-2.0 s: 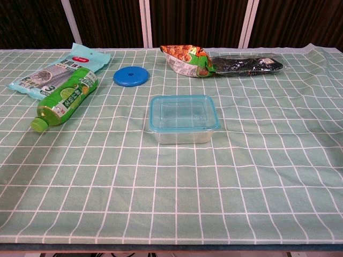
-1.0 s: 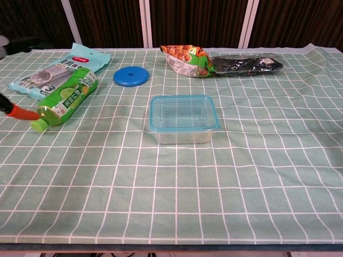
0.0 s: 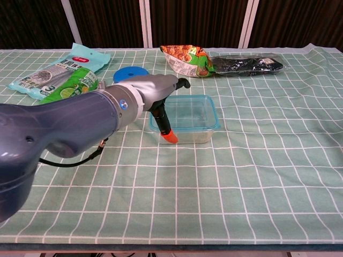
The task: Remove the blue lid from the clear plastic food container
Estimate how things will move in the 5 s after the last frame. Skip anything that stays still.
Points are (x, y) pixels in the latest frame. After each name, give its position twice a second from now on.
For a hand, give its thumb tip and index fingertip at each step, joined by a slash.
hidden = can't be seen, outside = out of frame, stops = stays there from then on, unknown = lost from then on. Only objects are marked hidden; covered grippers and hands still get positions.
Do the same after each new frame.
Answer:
blue translucent lid: (184, 113) (183, 104) (182, 102) (184, 100) (185, 99) (192, 98) (203, 107) (212, 114) (220, 123) (222, 127) (222, 126)
clear plastic food container: (184, 121) (183, 112) (182, 110) (184, 108) (185, 107) (191, 107) (202, 116) (210, 124) (217, 133) (220, 137) (219, 137)
left robot hand: (177, 142)/(189, 86) (173, 129)/(185, 77) (171, 125)/(184, 77) (183, 123)/(200, 81) (181, 125)/(199, 88) (185, 123)/(209, 87) (193, 134)/(224, 94) (201, 142)/(234, 102) (207, 151)/(242, 110) (210, 154)/(246, 112) (209, 154)/(245, 112)
right robot hand: outside outside outside outside outside outside (342, 137)/(336, 64) (265, 157)/(259, 84) (243, 158)/(241, 86) (234, 159)/(236, 86) (232, 154)/(235, 83)

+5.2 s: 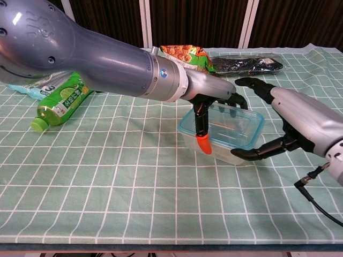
blue translucent lid: (221, 126) (219, 124) (217, 123) (214, 121) (212, 119) (212, 116) (209, 118) (211, 118) (223, 117) (241, 113) (240, 102)
clear plastic food container: (219, 137) (217, 134) (216, 134) (213, 133) (211, 131) (211, 130) (210, 137) (211, 139) (213, 138) (211, 139) (201, 141)
left robot hand: (209, 154)/(245, 111) (207, 152)/(242, 110) (205, 152)/(240, 110) (201, 151)/(238, 109) (199, 149)/(237, 108) (199, 148)/(236, 107) (198, 153)/(236, 114) (201, 155)/(239, 113) (198, 152)/(237, 105) (189, 142)/(229, 91) (167, 123)/(208, 70)
right robot hand: (231, 152)/(235, 82) (232, 149)/(236, 79) (231, 147)/(237, 76) (226, 142)/(232, 70) (222, 136)/(228, 63) (221, 131)/(227, 56) (219, 124)/(222, 46) (228, 124)/(228, 63) (232, 119)/(237, 95) (235, 102)/(251, 103) (243, 82)/(256, 79)

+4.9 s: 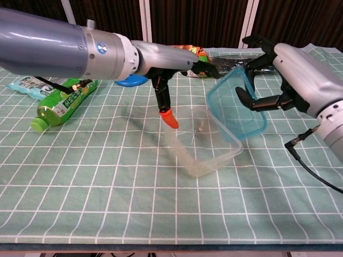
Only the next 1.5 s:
blue translucent lid: (236, 104) (256, 95) (250, 117) (250, 117)
left robot hand: (177, 128)/(219, 77) (126, 103)/(167, 42) (35, 91)/(71, 17) outside
right robot hand: (237, 88)/(253, 89) (268, 59)/(267, 40) outside outside

